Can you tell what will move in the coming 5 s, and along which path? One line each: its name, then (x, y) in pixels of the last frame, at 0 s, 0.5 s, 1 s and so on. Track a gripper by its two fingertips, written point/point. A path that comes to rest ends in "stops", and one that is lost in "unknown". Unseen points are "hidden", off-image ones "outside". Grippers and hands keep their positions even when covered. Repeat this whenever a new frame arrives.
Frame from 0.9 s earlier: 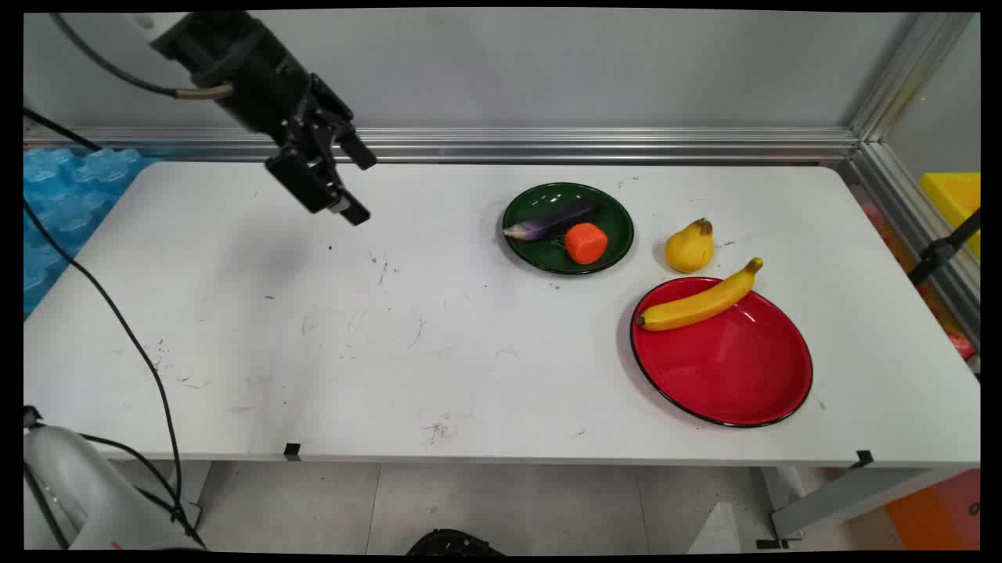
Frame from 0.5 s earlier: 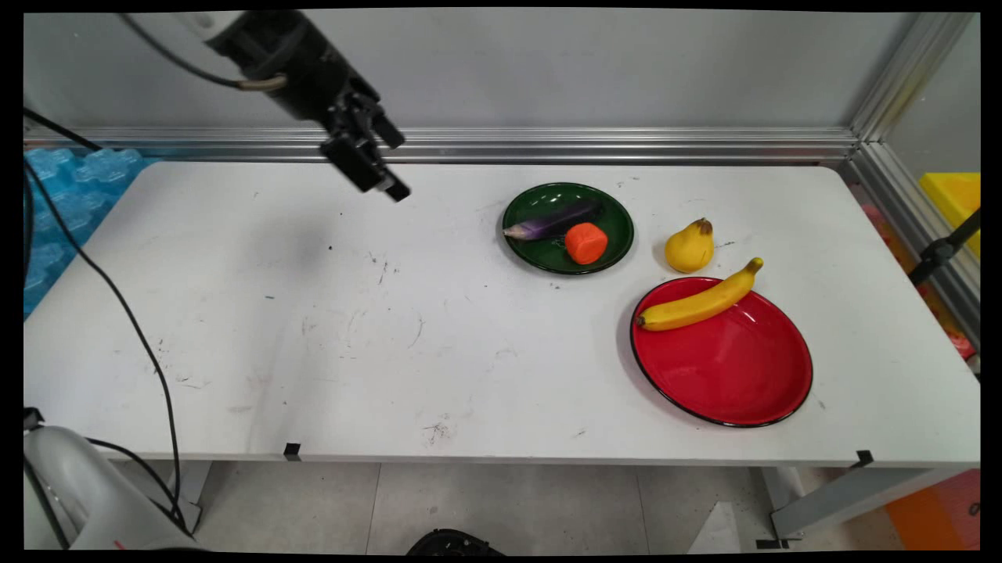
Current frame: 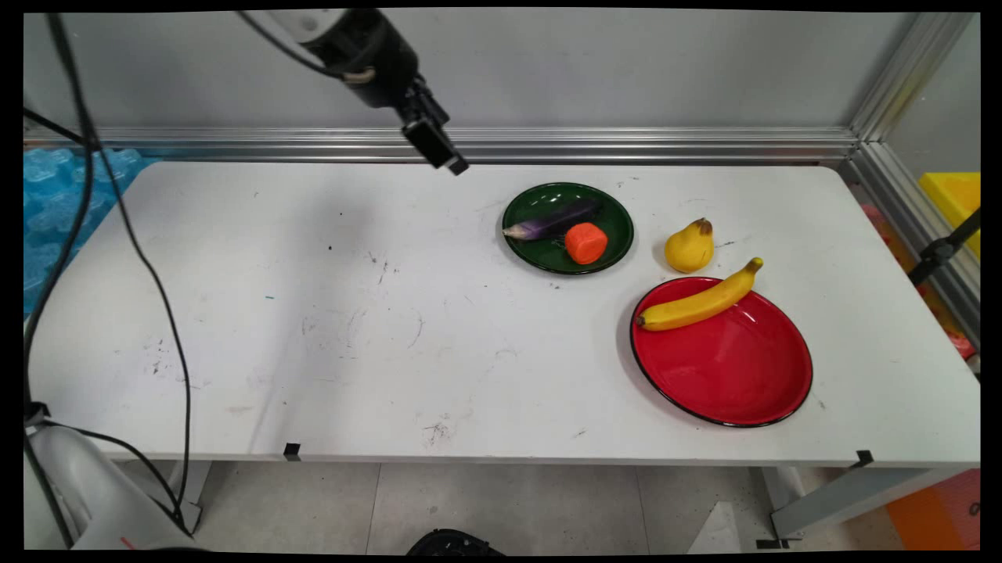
purple eggplant: (554, 221) (554, 221) (554, 221) (554, 221) (554, 220) (553, 217) (551, 208) (546, 189) (541, 180) (540, 201) (541, 243)
black robot gripper: (460, 169)/(445, 125) (503, 172)/(490, 150) (529, 189)/(518, 169) (553, 209)/(544, 189) (570, 224)/(562, 205) (569, 221)/(562, 206) (564, 212)/(560, 199) (557, 195)/(553, 181) (549, 187)/(547, 172) (543, 209)/(545, 193) (542, 252)/(546, 235)

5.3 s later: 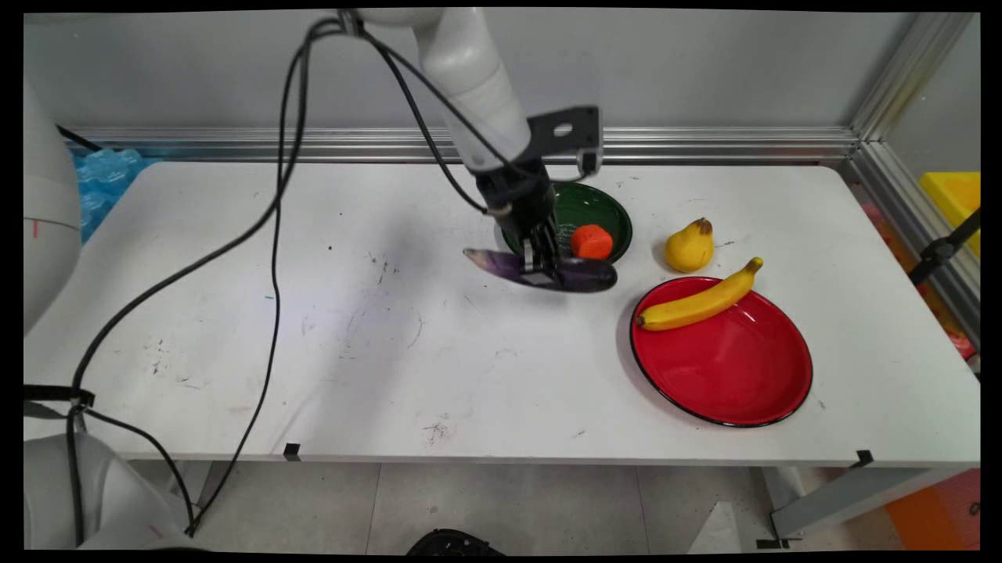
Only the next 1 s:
purple eggplant: (543, 272) (545, 306) (548, 326)
black robot gripper: (543, 281)/(548, 264) (547, 316)/(551, 298) (556, 346)/(561, 315)

